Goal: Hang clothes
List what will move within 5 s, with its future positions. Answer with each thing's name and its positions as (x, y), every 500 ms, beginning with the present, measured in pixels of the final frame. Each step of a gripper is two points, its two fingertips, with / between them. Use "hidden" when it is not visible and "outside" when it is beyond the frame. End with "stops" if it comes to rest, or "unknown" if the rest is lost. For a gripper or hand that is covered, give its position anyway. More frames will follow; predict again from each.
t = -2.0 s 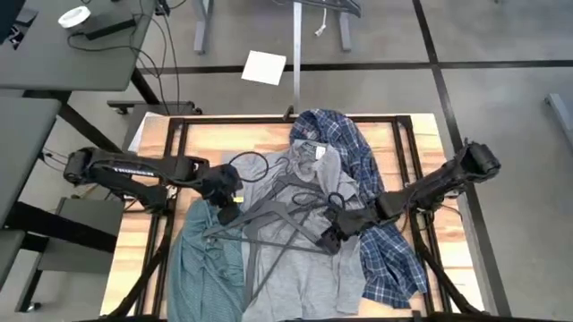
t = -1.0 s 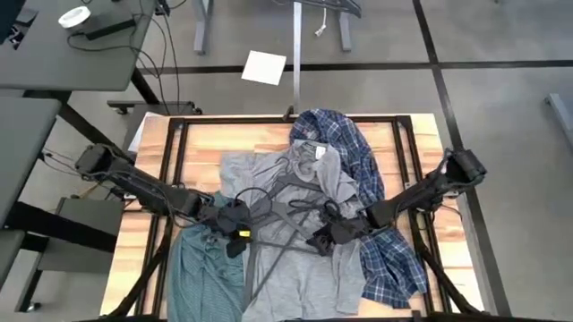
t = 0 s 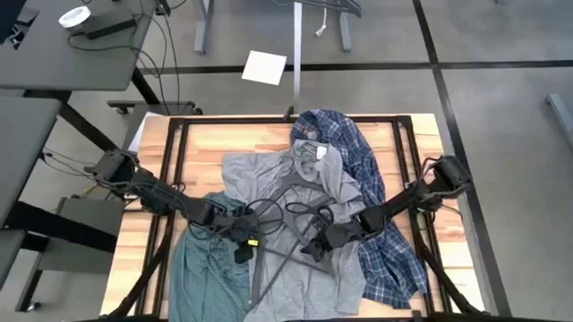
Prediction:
gray clothes hanger: (278, 235) (294, 225) (328, 191) (351, 170) (344, 176) (338, 178) (336, 176) (336, 174) (331, 168) (325, 163) (319, 160)
left gripper: (260, 246)/(261, 241) (250, 242)/(254, 232) (245, 209)/(249, 196) (254, 167)/(257, 155) (269, 157)/(273, 146) (279, 157)/(282, 147) (287, 155)/(289, 147) (294, 152)/(296, 147) (302, 141)/(303, 139) (304, 135)/(306, 133) (303, 135)/(305, 132)
right gripper: (303, 253)/(301, 250) (312, 244)/(311, 240) (350, 213)/(349, 209) (377, 192)/(376, 188) (366, 197)/(365, 192) (361, 197)/(360, 193) (360, 195)/(359, 191) (360, 194)/(359, 189) (355, 187)/(354, 182) (349, 181)/(348, 177) (343, 179)/(343, 174)

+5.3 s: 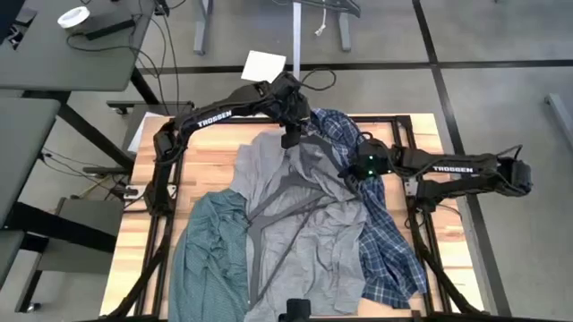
gray clothes hanger: (316, 158) (315, 160) (314, 161) (314, 161) (312, 160) (305, 152) (302, 141) (305, 135) (308, 126) stops
left gripper: (303, 134)/(304, 131) (287, 128)/(290, 121) (286, 139)/(291, 128) (289, 145)/(295, 134) (294, 147)/(298, 139) (301, 147)/(304, 142) (298, 135)/(299, 132) (296, 130)/(298, 127) (298, 124)/(300, 120) (299, 123)/(301, 120) (297, 127)/(298, 123)
right gripper: (340, 177)/(339, 173) (340, 178)/(339, 173) (340, 179)/(339, 174) (340, 179)/(339, 174) (338, 178)/(337, 174) (337, 168)/(337, 159) (342, 151)/(343, 136) (338, 149)/(338, 134) (325, 157)/(325, 144) (317, 154)/(318, 144) (338, 148)/(338, 143)

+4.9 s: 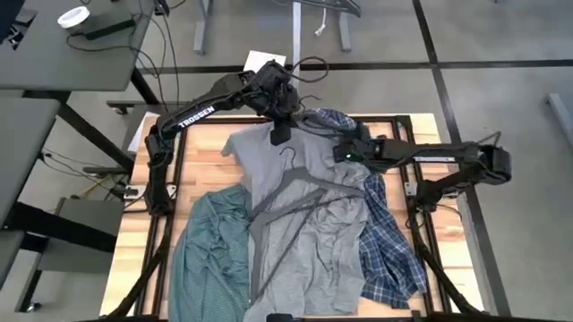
gray t-shirt: (302, 215) (307, 211) (311, 203) (314, 196) (316, 192) (317, 189) (318, 189) (323, 186) (326, 182) stops
gray clothes hanger: (309, 126) (310, 129) (309, 127) (306, 123) (305, 123) (303, 123) (303, 126) (306, 119) (309, 111) stops
gray clothes hanger: (302, 190) (309, 186) (312, 182) (312, 182) (314, 185) (315, 189) (315, 191) (315, 194) stops
gray clothes hanger: (277, 238) (281, 232) (283, 227) (282, 227) (280, 228) (279, 230) stops
left gripper: (297, 126)/(299, 123) (294, 130)/(296, 127) (292, 130)/(294, 126) (291, 126)/(293, 122) (290, 124)/(292, 121) (289, 123)/(290, 119) (290, 127)/(292, 123) (286, 121)/(288, 117) (283, 112)/(285, 108) (280, 102)/(282, 93) (263, 107)/(261, 94)
right gripper: (334, 149)/(335, 143) (352, 145)/(353, 140) (357, 136)/(357, 133) (353, 132)/(353, 128) (354, 134)/(354, 131) (356, 136)/(356, 133) (347, 142)/(347, 139) (353, 134)/(353, 131) (358, 127)/(358, 124) stops

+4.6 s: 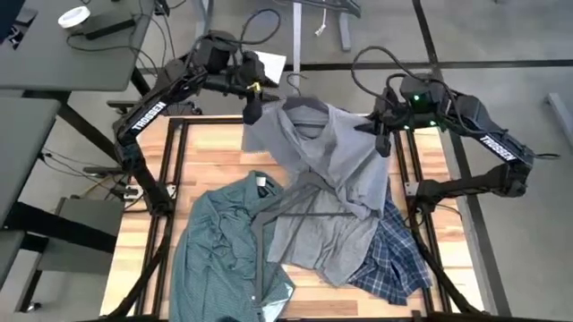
gray t-shirt: (325, 182) (326, 180) (327, 177) (327, 174) (328, 170) (326, 171) (324, 172) (324, 172) (318, 170) (304, 157) (303, 142)
gray clothes hanger: (305, 115) (310, 109) (313, 101) (317, 97) (319, 93) (312, 93) (309, 93) (307, 94) (301, 93) (293, 75) (294, 59)
gray clothes hanger: (315, 197) (315, 197) (315, 197) (315, 197) (315, 197) (315, 198) (315, 198) (315, 198) (314, 196) (309, 191) (307, 188)
left gripper: (278, 100)/(278, 86) (259, 108)/(257, 96) (260, 98)/(259, 86) (256, 103)/(256, 96) (250, 97)/(251, 93) (251, 88)/(251, 79) (258, 86)/(254, 73) (267, 92)/(263, 79) (272, 99)/(270, 91) (261, 83)/(261, 80) (262, 71)/(262, 67)
right gripper: (355, 129)/(355, 126) (358, 125)/(358, 123) (361, 119)/(361, 116) (365, 118)/(365, 115) (367, 115)/(367, 112) (360, 115)/(360, 111) (355, 115)/(355, 111) (354, 115)/(354, 111) (354, 111)/(355, 106) (361, 90)/(366, 76) (348, 81)/(354, 67)

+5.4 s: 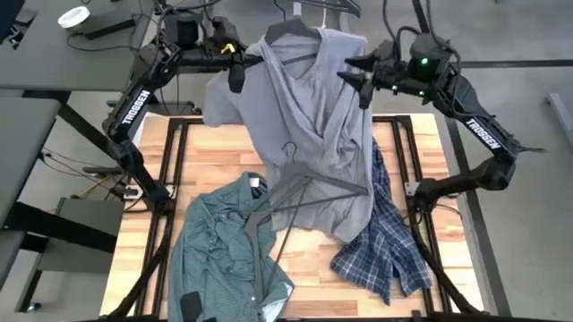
gray t-shirt: (303, 131) (305, 123) (308, 121) (317, 122) (311, 129) (303, 131) (296, 133) stops
gray clothes hanger: (295, 46) (297, 41) (300, 43) (292, 46) (290, 66) (288, 69) (284, 74) (281, 75) (282, 72) (284, 69) (278, 70)
left gripper: (263, 61)/(262, 57) (265, 57)/(264, 54) (266, 61)/(265, 58) (252, 65)/(251, 62) (250, 80)/(250, 76) (252, 79)/(252, 75) (251, 82)/(251, 79) (250, 85)/(250, 81) (252, 84)/(252, 80) (253, 83)/(253, 79) (250, 78)/(250, 74)
right gripper: (338, 73)/(345, 60) (326, 58)/(336, 48) (325, 46)/(329, 39) (342, 36)/(346, 31) (341, 49)/(344, 45) (333, 73)/(339, 61) (344, 90)/(352, 72) (350, 96)/(356, 78) (346, 93)/(352, 75) (345, 86)/(350, 68) (337, 85)/(343, 72)

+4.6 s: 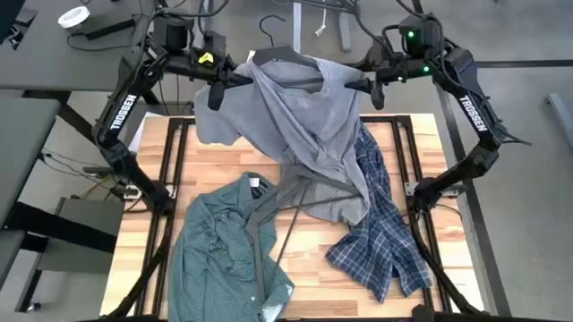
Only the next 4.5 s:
gray t-shirt: (296, 131) (295, 131) (308, 123) (321, 117) (327, 103) (331, 96) (332, 93) (333, 92) (320, 87) (308, 86)
gray clothes hanger: (284, 69) (277, 70) (281, 50) (297, 32) (312, 6) hidden hidden (333, 3) (317, 4) (303, 6)
left gripper: (253, 82)/(253, 79) (250, 77)/(249, 73) (235, 69)/(230, 50) (227, 61)/(223, 43) (226, 59)/(221, 41) (226, 60)/(221, 43) (230, 64)/(225, 48) (234, 69)/(230, 54) (242, 73)/(237, 55) (252, 69)/(244, 50)
right gripper: (345, 85)/(349, 66) (335, 85)/(342, 73) (332, 54)/(335, 50) (330, 24)/(333, 20) (347, 4)/(349, 3) (357, 0)/(359, 0) (363, 14)/(370, 9) (368, 31)/(381, 20) (375, 29)/(390, 16) (362, 48)/(374, 37)

